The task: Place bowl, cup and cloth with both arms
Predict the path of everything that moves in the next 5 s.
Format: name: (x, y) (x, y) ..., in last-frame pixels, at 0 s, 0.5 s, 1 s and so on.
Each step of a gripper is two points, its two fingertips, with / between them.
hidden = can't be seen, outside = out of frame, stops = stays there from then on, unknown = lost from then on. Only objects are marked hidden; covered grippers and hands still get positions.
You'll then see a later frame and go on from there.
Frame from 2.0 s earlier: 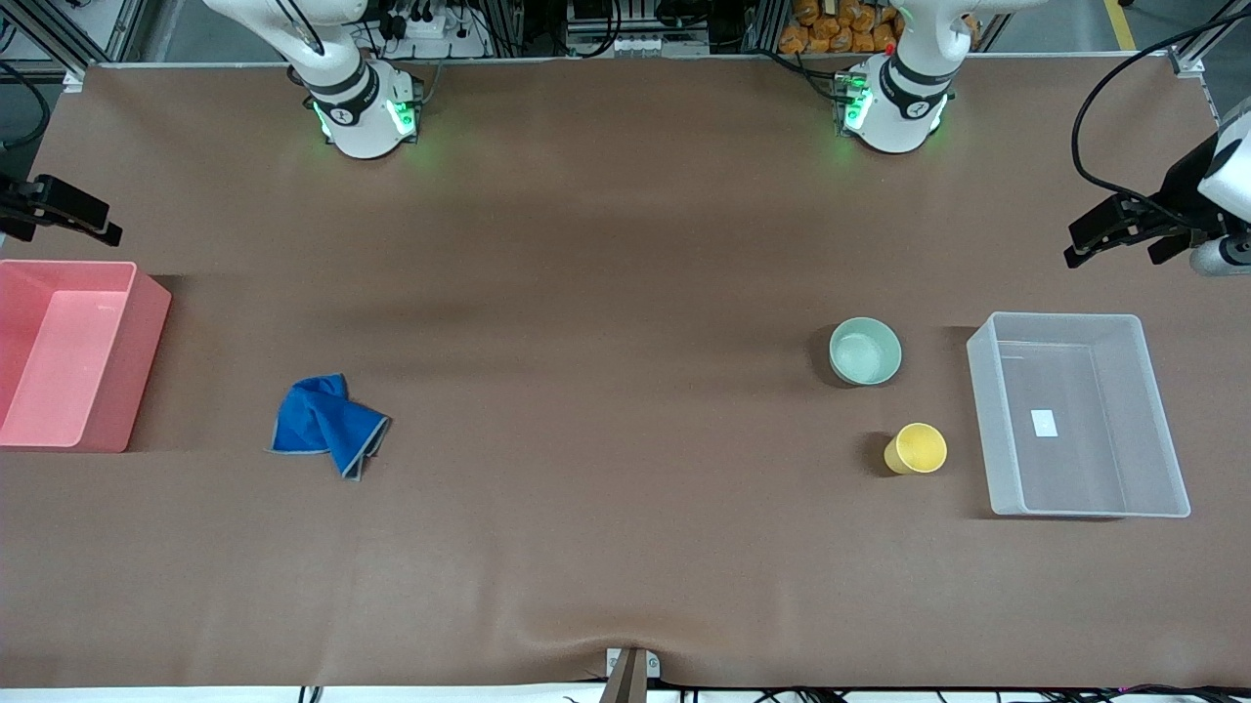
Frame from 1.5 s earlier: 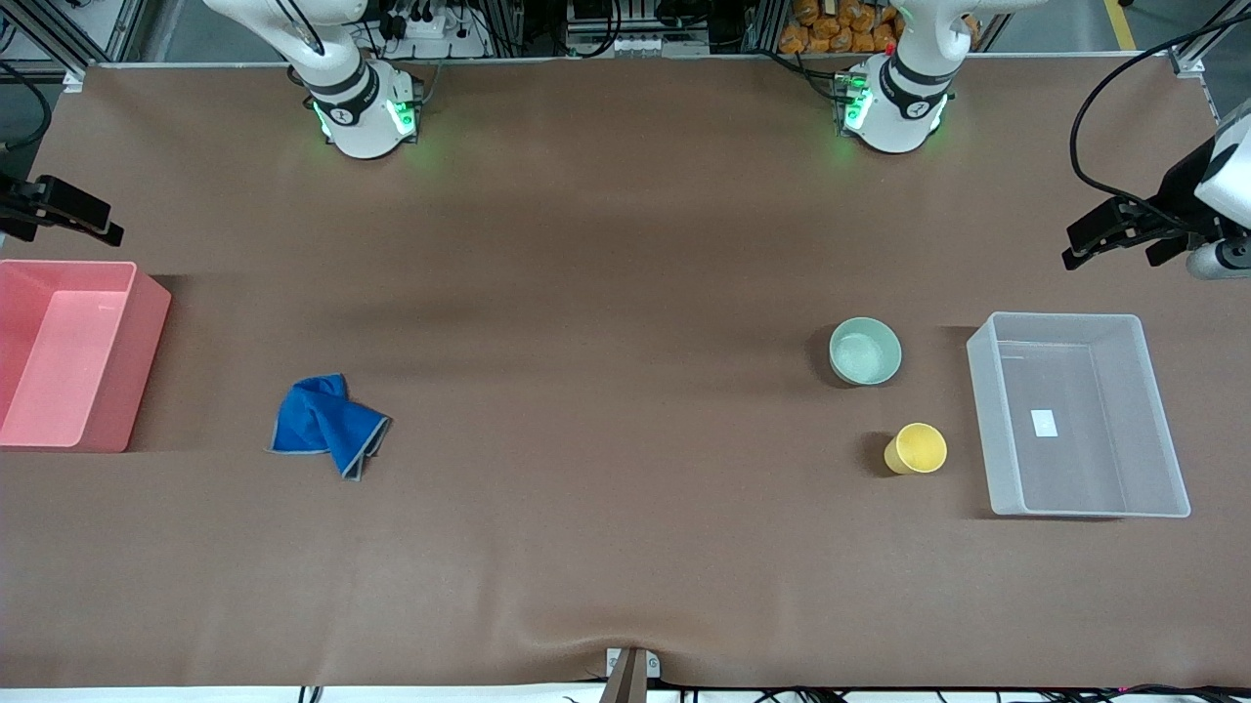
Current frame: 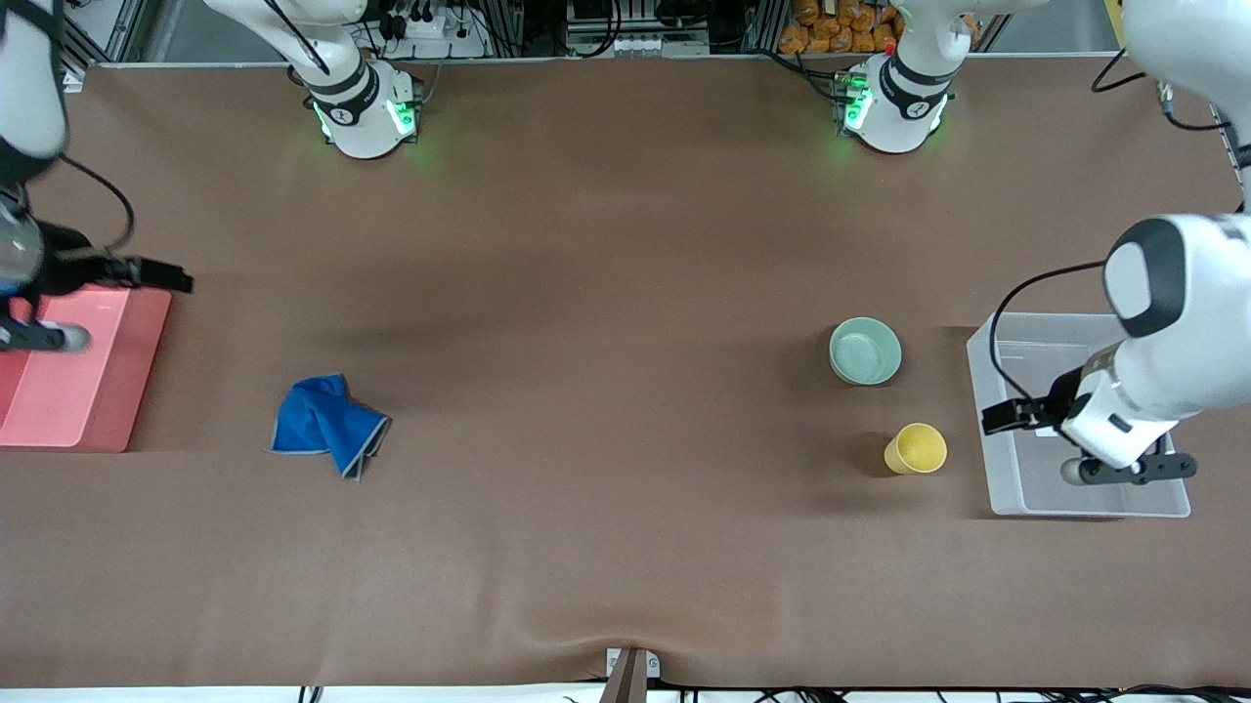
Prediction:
blue cloth: (328, 424) (328, 424) (328, 424) (328, 424) (328, 424) (328, 424) (327, 424) (319, 422) (298, 407) (277, 393) (200, 340)
yellow cup: (915, 449) (915, 449) (915, 449) (915, 449) (915, 449) (935, 460) (1002, 452) (1082, 435) (1069, 448) (1057, 461) (1048, 471)
robot's left gripper: (988, 428)/(1051, 423) (953, 451)/(1012, 448) (939, 459)/(984, 457) (932, 458)/(973, 456) (924, 457)/(953, 456) (945, 467)/(947, 466) (1038, 448)/(1040, 448) (1112, 431)/(1114, 431) (1084, 448)/(1086, 448) (1078, 461)/(1080, 461) (1068, 474)/(1069, 473)
robot's right gripper: (122, 281)/(188, 284) (190, 357)/(247, 360) (234, 395)/(289, 396) (258, 400)/(311, 400) (266, 405)/(318, 405) (276, 405)/(327, 405) (287, 414)/(324, 415) (312, 418)/(314, 418) (313, 426)/(315, 426) (265, 409)/(268, 409) (157, 340)/(160, 340)

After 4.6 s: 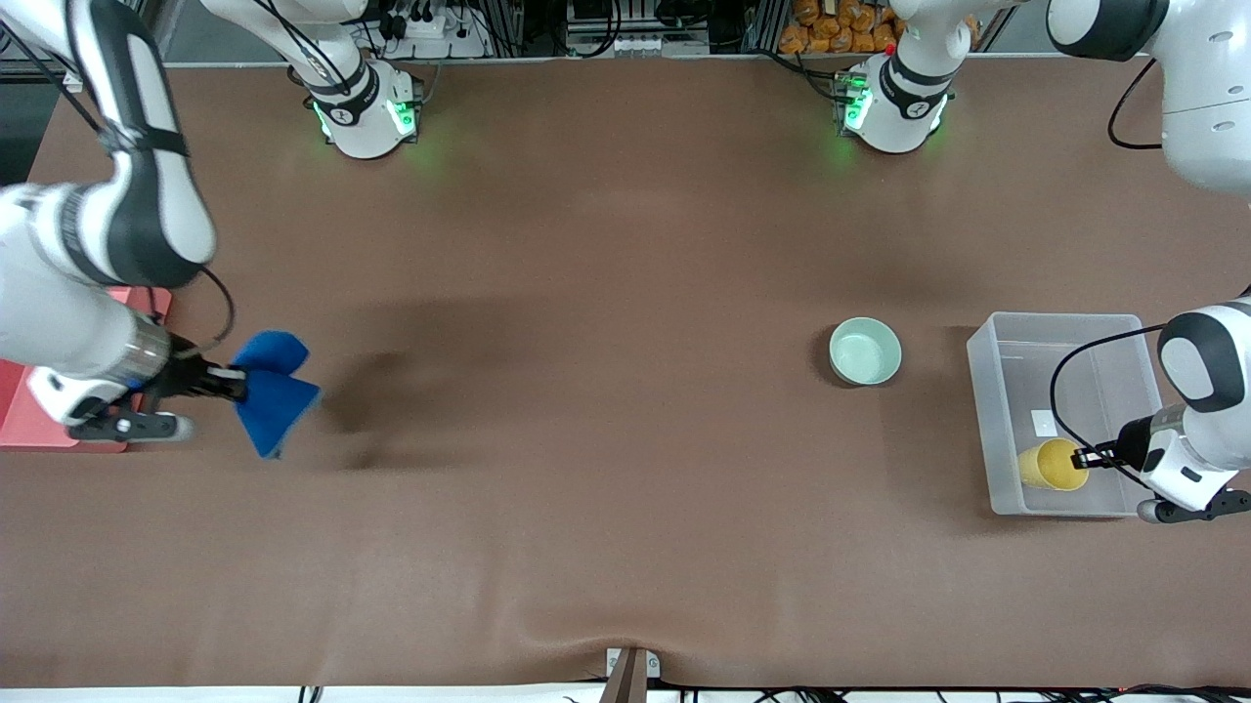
blue cloth: (272, 389) (172, 318) (69, 274) (32, 275) (16, 287) (10, 328) (22, 364) (40, 373) stops
pale green bowl: (864, 351) (864, 351) (864, 351) (864, 351) (864, 351) (864, 351) (864, 351) (860, 351) (858, 351) (858, 357) (946, 386)
robot's left gripper: (1077, 463)/(1079, 463) (1062, 475)/(1064, 475) (1053, 477)/(1080, 475) (1070, 472)/(1118, 468) (1028, 453)/(1082, 445) (949, 410)/(1003, 408) (897, 377)/(946, 376) (857, 358)/(899, 358) (869, 356)/(905, 356) (882, 357)/(885, 356) (973, 383)/(975, 382)
robot's right gripper: (242, 396)/(244, 396) (129, 316)/(131, 316) (8, 272)/(10, 272) outside outside outside outside outside outside/(27, 359) outside/(13, 333) outside/(8, 286)

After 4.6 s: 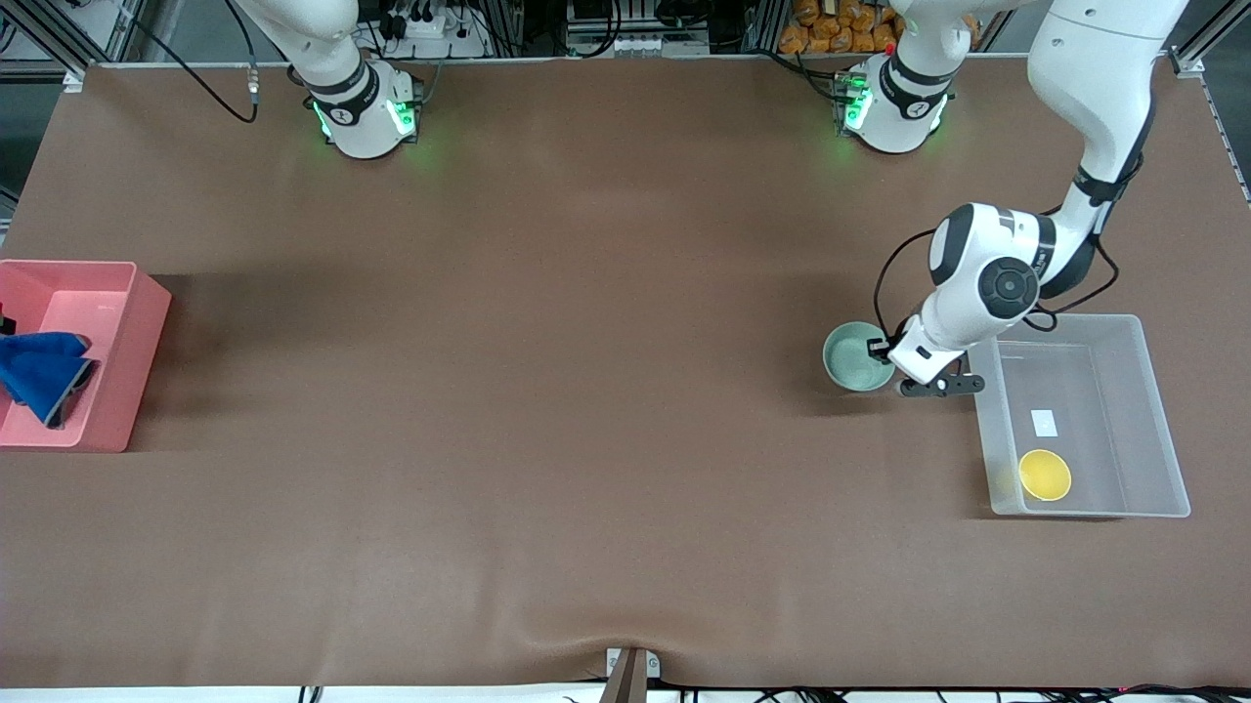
pale green bowl: (858, 357) (961, 386) (1080, 377) (1069, 387) (1058, 397) stops
robot's left gripper: (885, 359)/(887, 359) (989, 386)/(990, 385) (1108, 377)/(1110, 377) (1094, 387)/(1096, 387) (1082, 398)/(1083, 398) (1075, 399)/(1077, 398) (1069, 405)/(1106, 404) (1093, 405)/(1151, 404) (1106, 412)/(1168, 410) (1084, 412)/(1149, 408) (1063, 398)/(1132, 391)
robot's right gripper: outside/(9, 329) outside/(9, 276) outside/(29, 251) outside/(78, 251) (43, 243)/(126, 245) (30, 231)/(117, 231) stops

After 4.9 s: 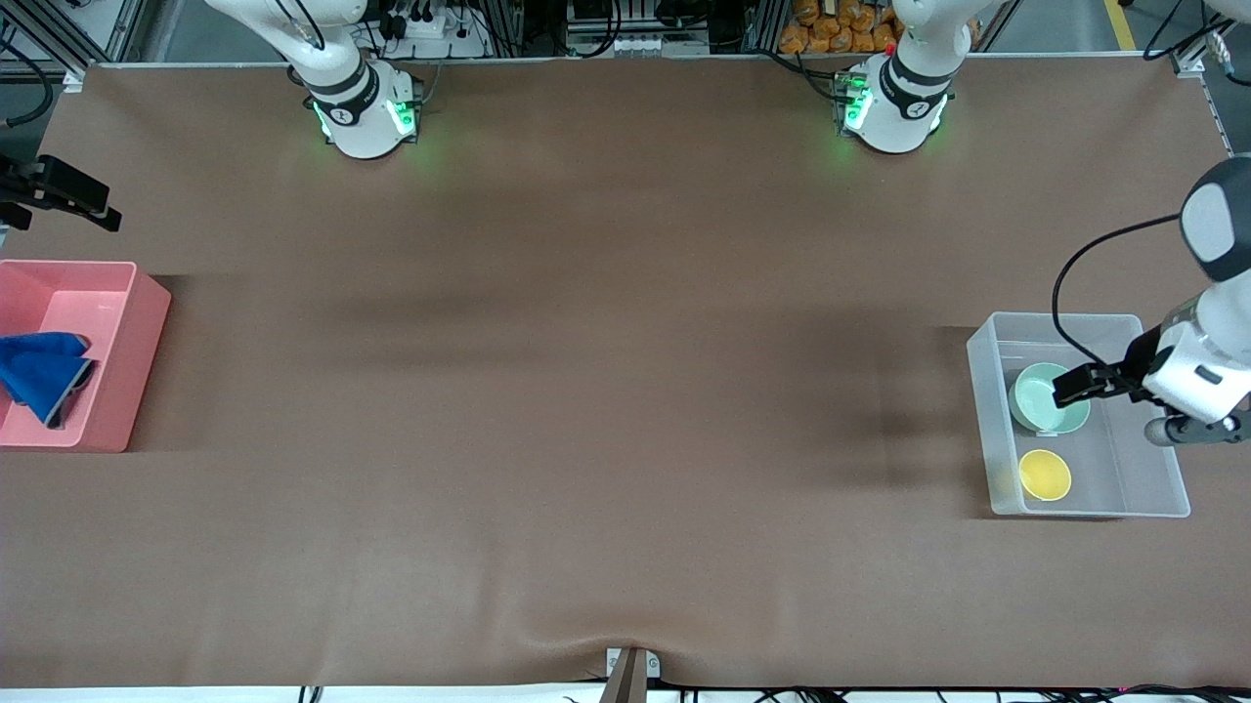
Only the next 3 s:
robot's left gripper: (1060, 402)/(1128, 397) (1091, 341)/(1167, 333) (1111, 277)/(1194, 271) (1084, 290)/(1164, 286) (1074, 295)/(1152, 291) (1057, 301)/(1135, 298) (1054, 303)/(1132, 299)

